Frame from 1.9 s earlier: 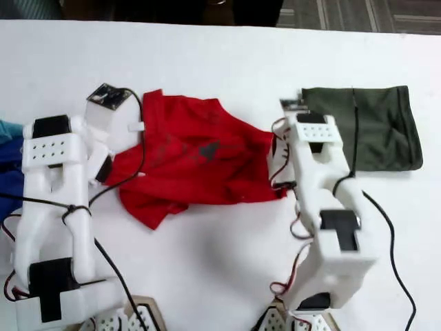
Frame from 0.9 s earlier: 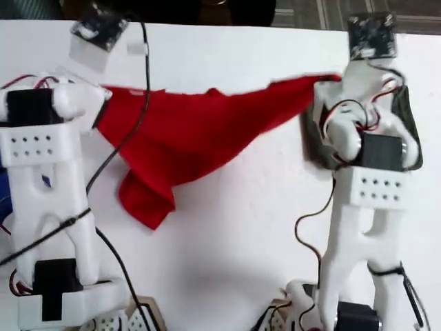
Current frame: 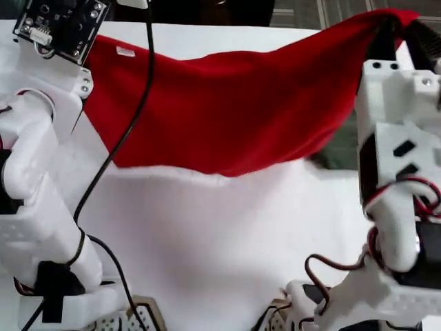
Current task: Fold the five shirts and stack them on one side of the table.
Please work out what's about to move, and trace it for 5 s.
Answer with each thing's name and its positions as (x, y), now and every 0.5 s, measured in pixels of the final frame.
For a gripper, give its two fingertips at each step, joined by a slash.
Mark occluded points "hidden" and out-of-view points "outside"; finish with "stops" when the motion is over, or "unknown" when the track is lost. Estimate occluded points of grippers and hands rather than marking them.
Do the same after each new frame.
red shirt: (229, 101) (241, 127) (234, 154) (227, 171) (222, 178) (212, 140) (205, 146) (205, 150) (208, 160) (209, 165) (210, 172)
left gripper: (61, 46)/(70, 48) (37, 76)/(47, 79) (8, 95)/(24, 101) (0, 107)/(14, 113) (12, 108)/(22, 112) (67, 65)/(76, 67) (97, 69)/(103, 72) (110, 76)/(115, 79) (114, 105)/(119, 108) (109, 112)/(114, 114) (103, 124)/(108, 127)
right gripper: (391, 19)/(411, 22) (422, 10)/(439, 17) (440, 37)/(440, 43) (440, 72)/(440, 78) (423, 84)/(427, 88) (343, 30)/(357, 34) (300, 57)/(306, 58) (285, 68)/(290, 69) (282, 88)/(287, 88) (296, 95)/(301, 95) (308, 115)/(313, 115)

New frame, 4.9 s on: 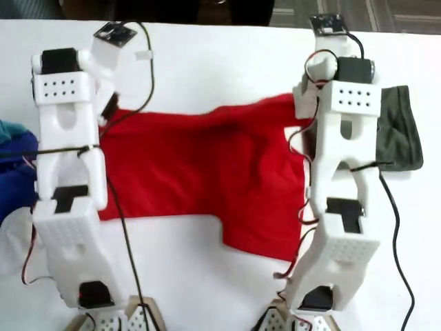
red shirt: (210, 170) (210, 177) (212, 180) (209, 182) stops
left gripper: (104, 117)/(109, 120) (99, 150)/(104, 153) (104, 189)/(108, 191) (105, 210)/(112, 214) (95, 205)/(110, 213) (92, 178)/(111, 187) (86, 154)/(107, 161) (80, 136)/(100, 142) (79, 140)/(98, 146) (85, 173)/(105, 179) (91, 206)/(112, 212)
right gripper: (307, 108)/(312, 108) (311, 144)/(316, 144) (311, 183)/(316, 183) (303, 226)/(309, 226) (299, 222)/(310, 220) (288, 197)/(305, 194) (279, 186)/(297, 182) (274, 181)/(292, 177) (271, 186)/(288, 181) (266, 210)/(281, 202) (260, 234)/(274, 223)

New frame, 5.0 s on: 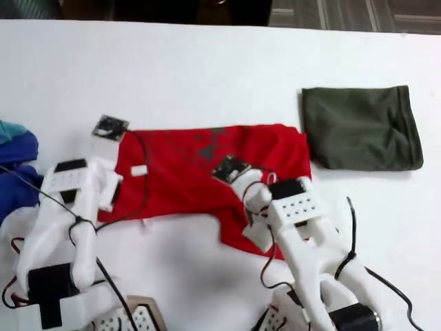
red shirt: (207, 182) (207, 182) (206, 183) (206, 183) (206, 183) (206, 183) (198, 177) (187, 168) stops
left gripper: (91, 206)/(112, 212) (88, 204)/(109, 209) (86, 202)/(106, 207) (90, 190)/(110, 195) (98, 172)/(118, 177) (104, 156)/(123, 161) (96, 144)/(114, 150) (82, 134)/(100, 139) (74, 141)/(93, 146) (69, 161)/(88, 166) (65, 172)/(84, 177)
right gripper: (260, 234)/(274, 223) (260, 232)/(273, 221) (259, 230)/(273, 219) (267, 214)/(281, 204) (280, 187)/(296, 180) (288, 162)/(304, 157) (271, 149)/(286, 144) (262, 140)/(277, 136) (251, 143)/(266, 137) (234, 163)/(249, 154) (238, 206)/(251, 196)

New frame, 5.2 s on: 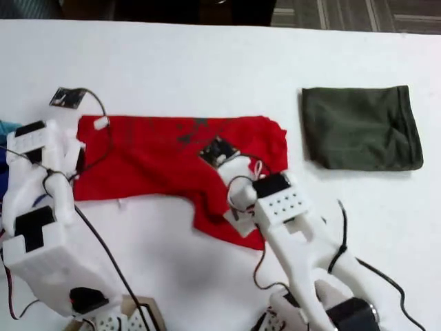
red shirt: (185, 168) (185, 169) (185, 169) (184, 169) (184, 168) (184, 169) (184, 170) (185, 169) (183, 162) (181, 155) (181, 153)
left gripper: (63, 176)/(82, 181) (68, 179)/(87, 184) (73, 181)/(91, 187) stops
right gripper: (240, 223)/(252, 212) (233, 222)/(245, 211) (226, 221)/(237, 209) (221, 225)/(232, 213) (217, 231)/(227, 220) (220, 233)/(227, 225) (229, 232)/(232, 229) (240, 220)/(244, 216) (244, 177)/(247, 174) (246, 146)/(249, 143) (255, 124)/(262, 120)

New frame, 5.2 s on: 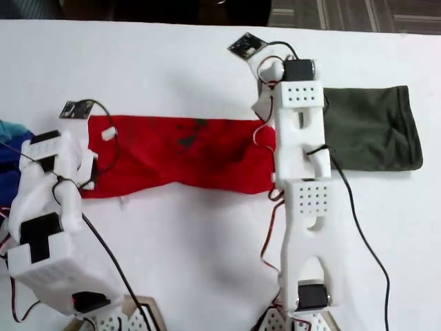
right gripper: (263, 118)/(274, 112) (232, 141)/(244, 133) (227, 154)/(238, 147) (218, 150)/(230, 142) (212, 149)/(223, 141) (212, 155)/(223, 147) (206, 149)/(217, 141) (208, 131)/(219, 123) (228, 132)/(239, 124) (242, 130)/(253, 123) (255, 126)/(265, 119)

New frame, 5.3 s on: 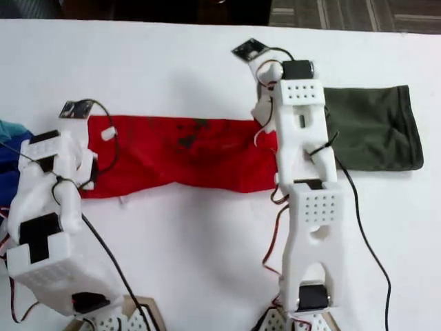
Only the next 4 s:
right gripper: (263, 123)/(273, 117) (259, 129)/(270, 121) (248, 146)/(259, 138) (230, 153)/(241, 144) (219, 147)/(230, 138) (206, 154)/(218, 145) (218, 143)/(229, 135) (238, 139)/(249, 131) (260, 137)/(271, 130)

